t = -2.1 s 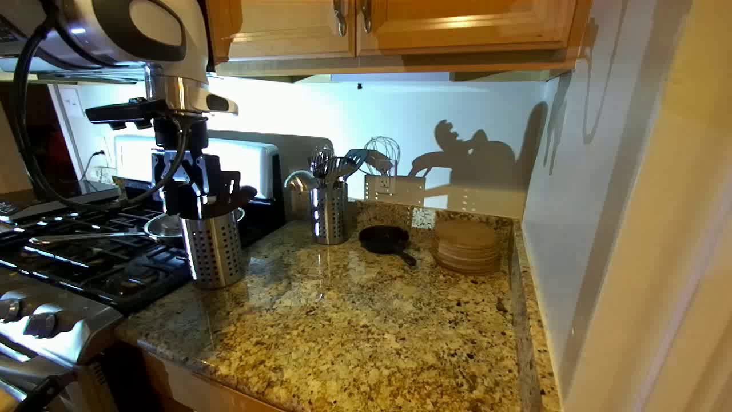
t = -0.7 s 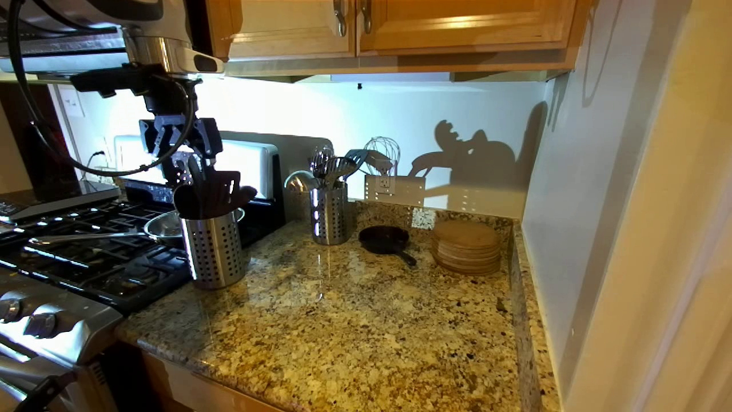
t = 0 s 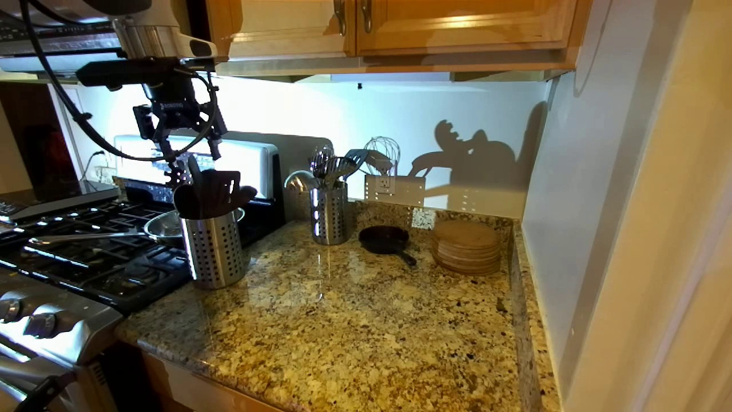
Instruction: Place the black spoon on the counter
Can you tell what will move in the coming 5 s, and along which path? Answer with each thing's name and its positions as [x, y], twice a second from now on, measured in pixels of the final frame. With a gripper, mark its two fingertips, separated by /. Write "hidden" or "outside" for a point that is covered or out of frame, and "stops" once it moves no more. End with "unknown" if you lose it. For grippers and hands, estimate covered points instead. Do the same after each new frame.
black spoon: [204, 214] [202, 214] [200, 215] [199, 215] [199, 213] [200, 196] [201, 151] [206, 105] [220, 76] [230, 100] [244, 161]
gripper: [217, 158]/[174, 161] [209, 165]/[165, 166] [205, 178]/[180, 179] [197, 178]/[192, 178] [197, 178]/[193, 178] [200, 155]/[196, 155] [200, 106]/[196, 107] [202, 46]/[197, 48] [218, 7]/[213, 8] [248, 26]/[243, 27] [275, 113]/[270, 113]

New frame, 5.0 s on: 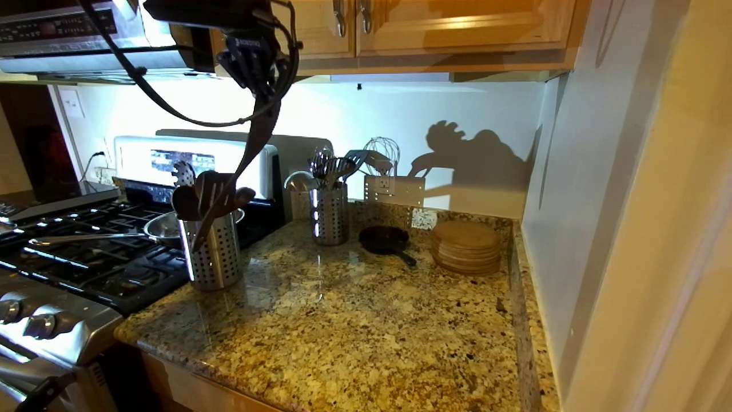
black spoon: [244, 161] [239, 190] [246, 230] [253, 261] [260, 285] [258, 288] [258, 288] [255, 287] [254, 287] [254, 298] [254, 308]
gripper: [275, 113]/[270, 113] [279, 155]/[276, 153] [287, 201]/[284, 199] [298, 239]/[295, 236] [310, 268]/[307, 265] [310, 272]/[308, 269] [309, 270]/[307, 268] [307, 269]/[305, 266] [306, 269]/[304, 266] [311, 275]/[299, 261] [316, 286]/[294, 256]

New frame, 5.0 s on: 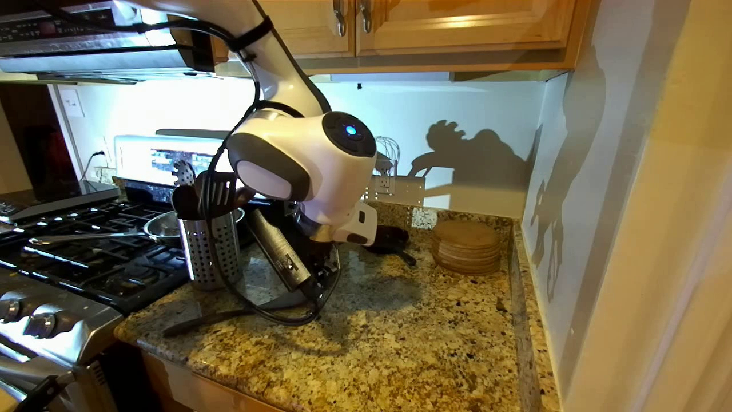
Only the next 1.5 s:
gripper: [316, 286]/[294, 256] [310, 287]/[288, 255] [288, 259]/[263, 234] [256, 213]/[226, 199]

